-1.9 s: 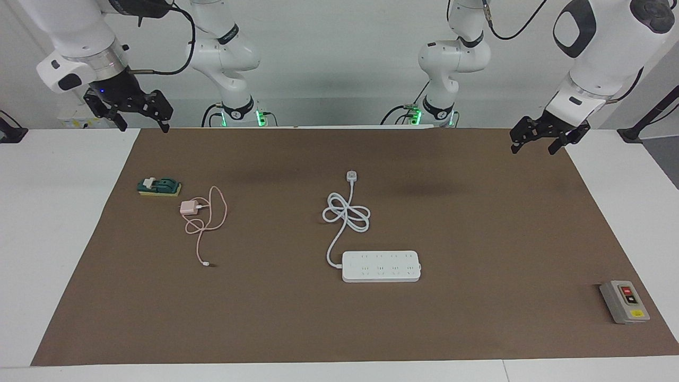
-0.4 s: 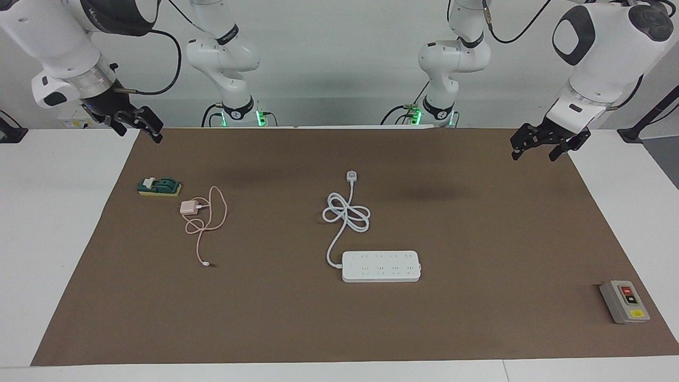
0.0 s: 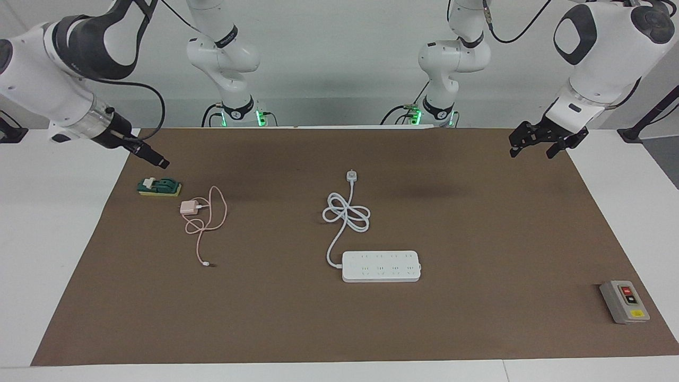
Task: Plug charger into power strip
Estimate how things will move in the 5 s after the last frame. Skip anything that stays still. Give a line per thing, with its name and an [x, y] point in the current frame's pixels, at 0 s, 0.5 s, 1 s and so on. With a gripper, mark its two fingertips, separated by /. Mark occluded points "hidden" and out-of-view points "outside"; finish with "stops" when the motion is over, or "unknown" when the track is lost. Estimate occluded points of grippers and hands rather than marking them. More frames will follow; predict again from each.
pink charger with cable: [189, 207] [189, 207] [189, 207] [189, 207] [189, 207] [189, 207] [189, 207] [190, 206] [192, 205] [196, 205] [230, 200]
robot's left gripper: [515, 154]/[549, 155] [511, 155]/[544, 156] [476, 155]/[507, 162] [436, 161]/[456, 175] [417, 177]/[423, 194] [407, 191]/[405, 212] [402, 186]/[398, 209] [405, 189]/[400, 208] [395, 191]/[389, 208] [380, 189]/[374, 205] [380, 190]/[374, 206]
robot's right gripper: [144, 150]/[166, 164] [161, 175]/[171, 193] [174, 190]/[175, 212] [182, 194]/[182, 218] [186, 193]/[188, 216] [187, 193]/[189, 216] [187, 196]/[189, 218] [189, 200]/[190, 217] [190, 203]/[191, 214] [192, 204]/[194, 216] [223, 198]/[226, 211]

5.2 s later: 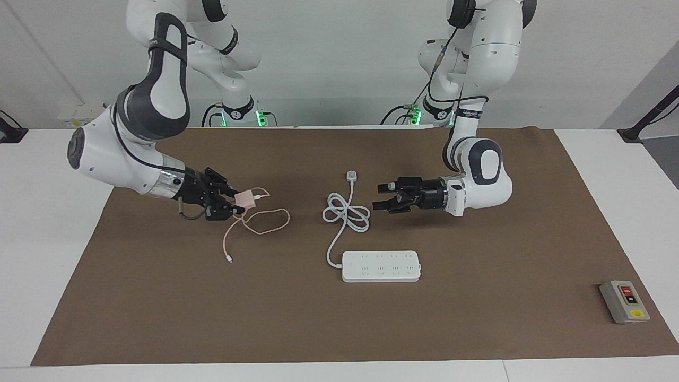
pink charger with cable: [244, 198] [313, 205] [356, 210] [371, 212] [376, 210] [376, 210] [376, 211] [377, 212] [392, 214] [418, 211] [450, 204]
robot's left gripper: [381, 190]/[375, 206] [382, 191]/[377, 208] [385, 197]/[380, 213] [384, 199]/[380, 216] [378, 199]/[375, 217] [374, 203]/[373, 215] [372, 206]/[371, 211] [374, 206]/[373, 212] [388, 210]/[390, 217] [414, 205]/[419, 212] [447, 200]/[454, 204]
robot's right gripper: [241, 198]/[244, 211] [310, 202]/[312, 217] [352, 206]/[354, 221] [364, 208]/[366, 223] [368, 206]/[371, 220] [368, 206]/[371, 220] [368, 206]/[370, 220] [346, 209]/[344, 240] [309, 215]/[301, 247] [251, 208]/[246, 239] [216, 200]/[233, 220]

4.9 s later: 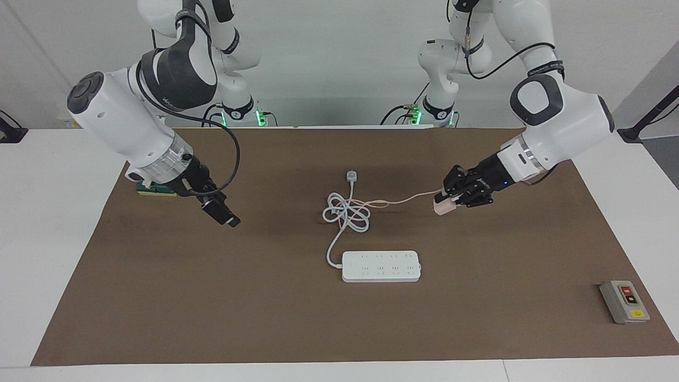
pink charger with cable: [445, 206] [466, 197] [477, 195] [475, 197] [471, 191] [479, 189] [468, 202] [425, 227] [411, 239] [411, 251] [412, 254]
robot's left gripper: [439, 200]/[446, 205] [459, 192]/[468, 194] [471, 193]/[480, 193] [465, 195]/[475, 194] [461, 188]/[470, 186] [470, 189]/[478, 184] [466, 202]/[469, 194] [423, 235]/[423, 226] [407, 246]/[407, 237] [408, 257]/[407, 248] [409, 258]/[408, 249]
robot's right gripper: [224, 201]/[236, 223] [190, 185]/[218, 196] [155, 157]/[192, 156] [141, 132]/[180, 128] stops

